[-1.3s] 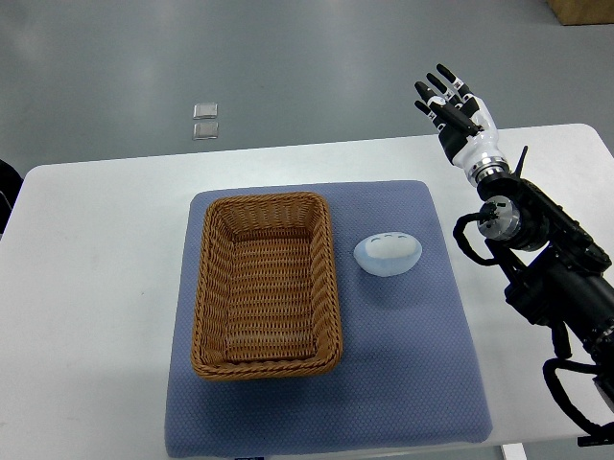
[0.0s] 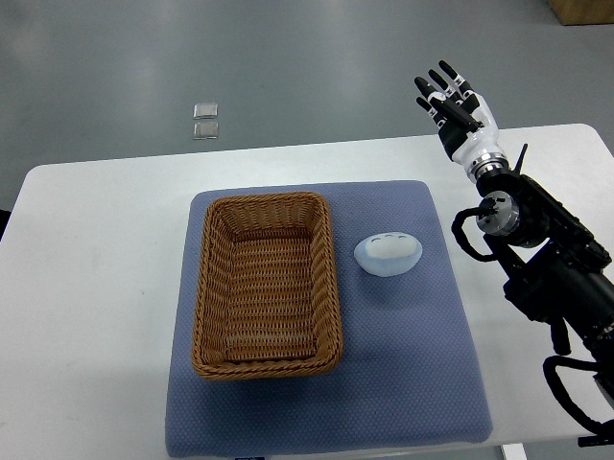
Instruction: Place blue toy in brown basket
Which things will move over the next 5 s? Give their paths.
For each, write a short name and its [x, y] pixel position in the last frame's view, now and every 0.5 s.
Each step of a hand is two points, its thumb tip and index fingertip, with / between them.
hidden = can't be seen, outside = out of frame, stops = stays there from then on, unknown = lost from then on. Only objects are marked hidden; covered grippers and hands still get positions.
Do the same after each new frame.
light blue oval plush toy: [388, 254] [388, 254] [388, 254] [388, 254] [388, 254] [387, 254] [388, 251] [393, 231] [399, 211] [335, 215] [257, 236]
black and white robot hand: [433, 101]/[441, 63] [466, 72]/[480, 35] [454, 126]/[452, 88] [442, 180]/[423, 142] [429, 231]/[396, 192] [413, 262]/[377, 226] [403, 271]/[368, 235] [405, 246]/[380, 212] [408, 220]/[392, 188] [346, 223]/[328, 191] [270, 243]/[248, 210]

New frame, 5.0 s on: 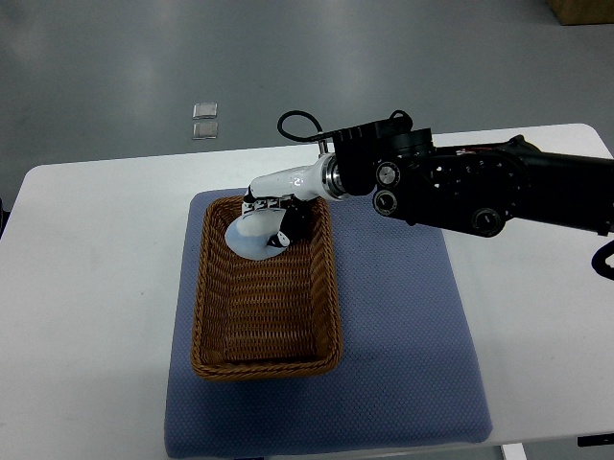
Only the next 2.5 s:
light blue oval plush toy: [257, 236] [254, 260] stops
black and white robot hand: [270, 243]/[248, 210] [271, 268]/[236, 225] [272, 210]/[249, 157] [273, 152]/[262, 88] [371, 54]/[383, 14] [450, 70]/[450, 48]

